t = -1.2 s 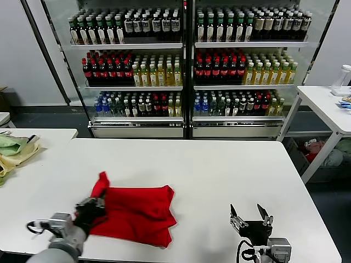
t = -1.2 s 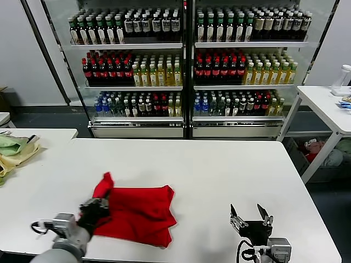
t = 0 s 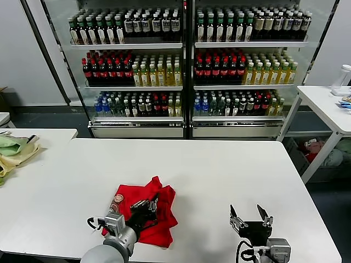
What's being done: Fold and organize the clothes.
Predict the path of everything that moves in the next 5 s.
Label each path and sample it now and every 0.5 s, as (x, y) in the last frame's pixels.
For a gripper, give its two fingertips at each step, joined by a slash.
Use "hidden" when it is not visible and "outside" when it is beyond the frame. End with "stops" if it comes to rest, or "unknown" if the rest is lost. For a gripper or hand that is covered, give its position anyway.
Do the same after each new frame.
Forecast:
red shirt with bear print: (143, 214) (143, 215) (143, 215) (143, 215) (142, 215) (122, 207) (75, 193) (92, 194) (123, 194) (141, 194) (146, 195)
robot's left gripper: (156, 194)/(158, 194) (144, 186)/(158, 189) (103, 198)/(126, 201) (104, 204)/(124, 205) (114, 208)/(122, 207) (113, 202)/(115, 202) (58, 178)/(60, 177) (77, 174)/(79, 174) (140, 181)/(144, 183) (139, 158)/(157, 163) (115, 151)/(139, 160)
robot's right gripper: (256, 207)/(230, 208) (256, 206)/(230, 207) (255, 207)/(229, 208) (255, 207)/(229, 208) (254, 208)/(228, 208) (256, 207)/(230, 208) (256, 207)/(230, 207) (255, 208)/(230, 209) (255, 208)/(229, 208) (256, 202)/(230, 203) (218, 190)/(197, 191)

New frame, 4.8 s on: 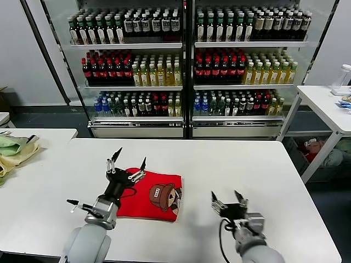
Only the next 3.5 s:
red shirt with bear print: (146, 195) (146, 195) (146, 195) (148, 195) (161, 194) (176, 193) stops
robot's left gripper: (121, 150)/(145, 159) (113, 153)/(138, 163) (112, 155)/(136, 165) (108, 154)/(132, 163) (106, 154)/(130, 163) (105, 155)/(128, 163) (105, 153)/(128, 161) (103, 148)/(126, 155)
robot's right gripper: (236, 194)/(213, 194) (198, 193)/(178, 193) (183, 197)/(167, 196) (175, 197)/(171, 197) (190, 187)/(188, 187) (207, 182)/(200, 184) (233, 169)/(213, 174) (254, 156)/(232, 160)

